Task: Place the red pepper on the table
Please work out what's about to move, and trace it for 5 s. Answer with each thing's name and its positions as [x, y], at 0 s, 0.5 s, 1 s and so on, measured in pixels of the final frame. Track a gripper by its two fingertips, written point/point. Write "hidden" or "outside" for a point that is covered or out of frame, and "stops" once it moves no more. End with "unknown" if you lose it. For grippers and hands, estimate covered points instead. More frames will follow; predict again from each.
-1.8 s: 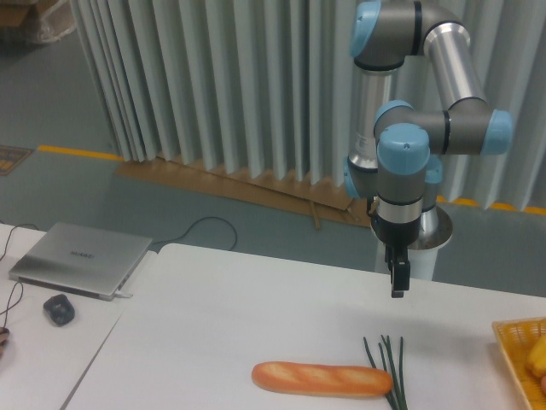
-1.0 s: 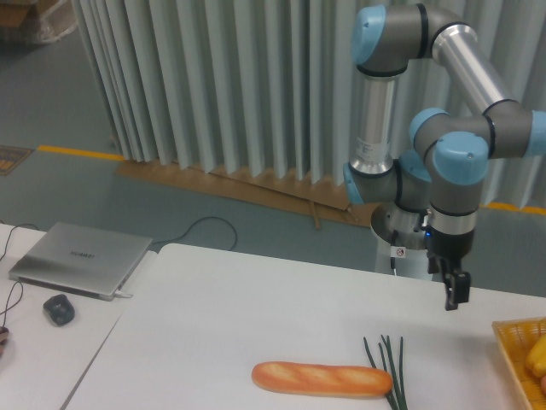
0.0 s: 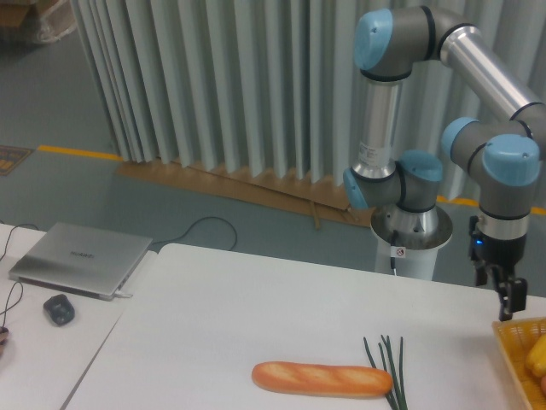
robot gripper: [505, 319]/[480, 284] [521, 323]/[495, 289] [533, 327]/[506, 293] [544, 331]/[517, 297] [544, 350]/[533, 314] outside outside outside outside outside outside

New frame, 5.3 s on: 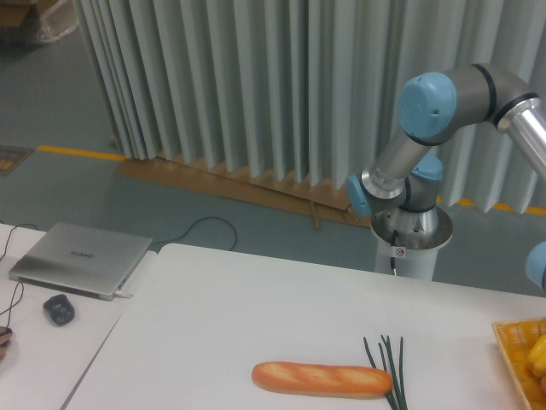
red pepper: hidden hidden hidden hidden hidden [539, 408] [508, 398] [451, 378] [395, 359] [354, 343] [324, 337]
robot gripper: outside outside outside outside outside [544, 408]/[533, 399] [516, 402]/[501, 388] [463, 388]/[444, 368] [409, 372]/[387, 349] [364, 357]/[348, 335] [331, 350]/[318, 329]

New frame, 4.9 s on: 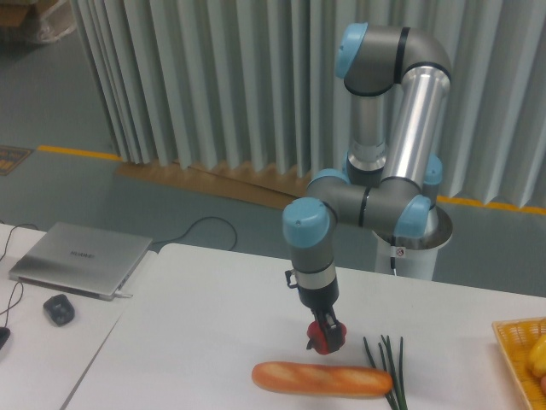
red pepper: [326, 337] [310, 337] [299, 335] [301, 339] [309, 344] stops
robot gripper: [333, 350]/[320, 329] [315, 349]/[304, 328] [303, 346]/[293, 323] [302, 346]/[290, 317] [316, 347]/[302, 316] [351, 346]/[334, 314] [386, 345]/[367, 312] [415, 339]/[394, 305] [435, 330]/[414, 294] [435, 315]/[415, 279] [435, 309]/[415, 273]

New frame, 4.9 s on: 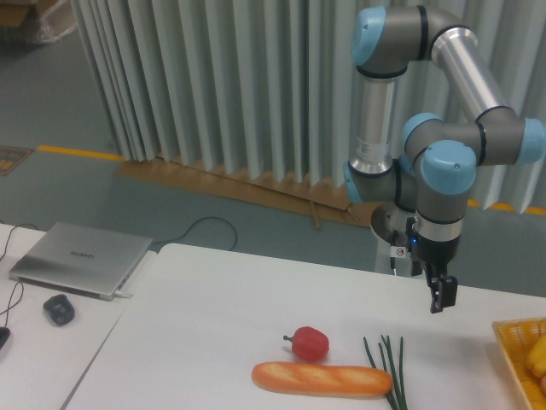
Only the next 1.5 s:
robot gripper: [436, 311]/[416, 275] [432, 304]/[412, 268] [416, 293]/[399, 257] [400, 283]/[386, 248]

